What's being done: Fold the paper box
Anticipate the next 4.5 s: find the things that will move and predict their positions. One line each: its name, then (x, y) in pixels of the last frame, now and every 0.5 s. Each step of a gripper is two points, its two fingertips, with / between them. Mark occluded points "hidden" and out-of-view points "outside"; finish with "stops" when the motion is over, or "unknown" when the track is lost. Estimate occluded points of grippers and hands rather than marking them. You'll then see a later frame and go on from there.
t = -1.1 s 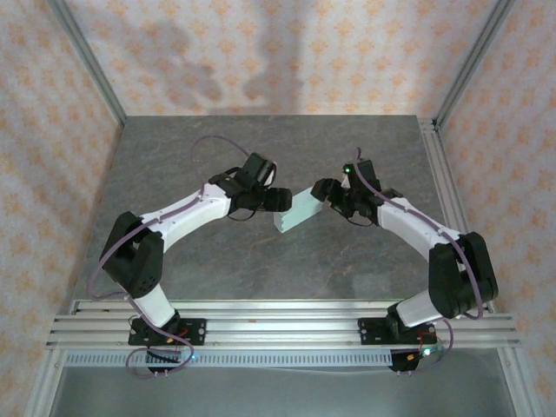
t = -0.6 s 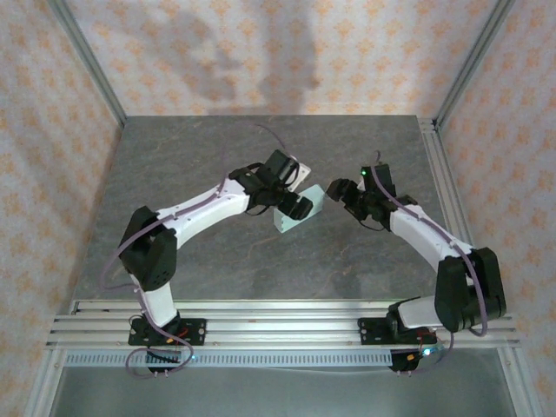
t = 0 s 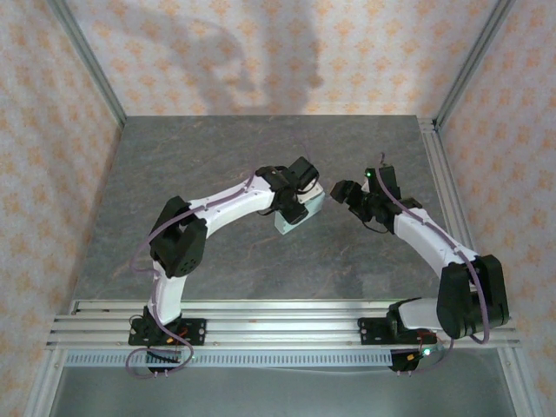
light blue paper box: (300, 209) (279, 190) (268, 192) (266, 200) (266, 201) (275, 204) (279, 204) stops
robot's left gripper: (289, 204)/(297, 215) (267, 190)/(274, 198) (255, 192)/(264, 202) (259, 202)/(282, 219) (232, 203)/(260, 203) (252, 214)/(275, 210) (247, 200)/(273, 198) (195, 191)/(226, 190) (163, 187)/(195, 184) (167, 196)/(197, 193)
robot's right gripper: (334, 193)/(350, 204) (334, 194)/(349, 206) (333, 195)/(349, 206) (334, 194)/(349, 205) (333, 196)/(349, 206) (333, 196)/(349, 206) (332, 196)/(351, 206) (361, 187)/(390, 193) (377, 197)/(406, 206) (376, 189)/(405, 197)

